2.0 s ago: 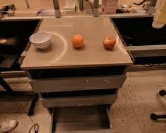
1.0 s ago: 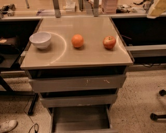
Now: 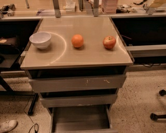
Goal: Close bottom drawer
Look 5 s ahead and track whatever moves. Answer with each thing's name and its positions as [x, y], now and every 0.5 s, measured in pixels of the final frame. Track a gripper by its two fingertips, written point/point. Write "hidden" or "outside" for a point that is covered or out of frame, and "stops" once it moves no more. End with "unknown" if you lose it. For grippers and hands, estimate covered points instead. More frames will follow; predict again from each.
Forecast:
robot gripper with yellow fingers: [150, 7]/[151, 5] [154, 13]/[155, 11] [157, 20]/[159, 18] [155, 46]/[156, 43] [152, 72]/[154, 69] [149, 79]/[151, 75] [139, 98]/[141, 95] [132, 118]/[134, 114] [129, 124]/[132, 120] [123, 132]/[126, 129] outside

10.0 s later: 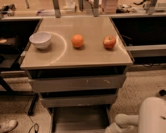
gray bottom drawer: [81, 120] [81, 120] [81, 120] [81, 118] [81, 117] [81, 117] [81, 117] [81, 117] [81, 117] [80, 116] [80, 114]
robot gripper with yellow fingers: outside outside outside [99, 132]/[103, 131] [99, 132]/[103, 131] outside outside outside [96, 131]/[98, 130] [95, 129]/[97, 128] [95, 128]/[96, 126]

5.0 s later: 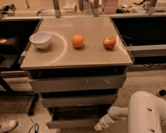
gray bottom drawer: [80, 114] [80, 114] [80, 114] [80, 112] [79, 111] stops
robot gripper with yellow fingers: [95, 128]/[96, 126] [95, 128]/[96, 125] [95, 128]/[96, 125] [93, 132]/[97, 122] [93, 132]/[97, 120] [93, 132]/[97, 121] [94, 129]/[96, 125] [94, 125]/[96, 123] [94, 122]/[95, 120] [93, 120]/[95, 118] [93, 119]/[95, 117]

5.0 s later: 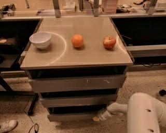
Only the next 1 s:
robot gripper with yellow fingers: [93, 119]/[95, 117] [91, 121]/[94, 116] [90, 123]/[94, 115]

